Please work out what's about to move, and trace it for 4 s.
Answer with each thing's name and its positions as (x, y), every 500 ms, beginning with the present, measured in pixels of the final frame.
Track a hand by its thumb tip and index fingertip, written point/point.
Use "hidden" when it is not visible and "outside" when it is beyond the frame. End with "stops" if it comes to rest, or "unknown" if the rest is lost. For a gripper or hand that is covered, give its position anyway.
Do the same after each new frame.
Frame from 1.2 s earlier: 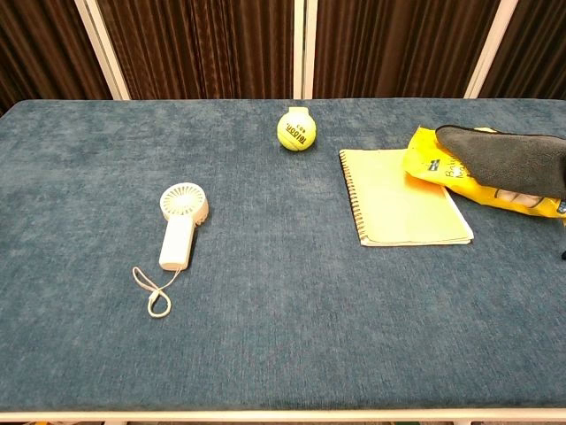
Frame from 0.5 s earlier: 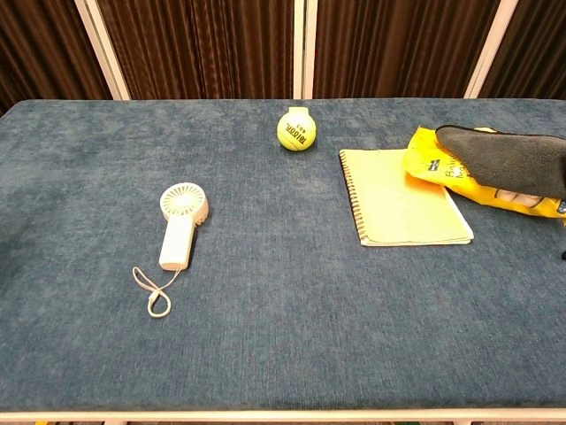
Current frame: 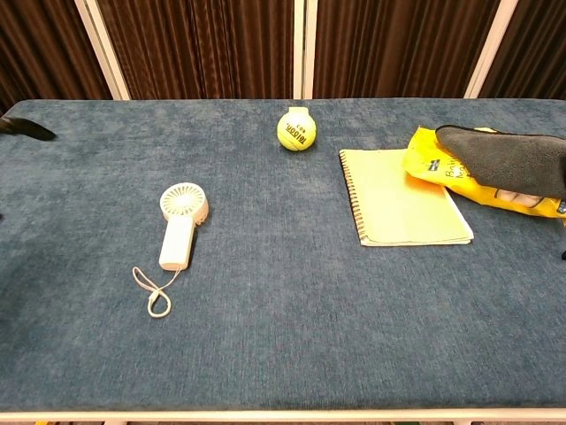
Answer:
left robot hand: (2, 216)/(55, 136) (100, 255)/(156, 197) (130, 269)/(182, 220) (128, 266)/(173, 222) (134, 262)/(178, 219) (134, 265)/(179, 222) (129, 250)/(173, 205) outside outside

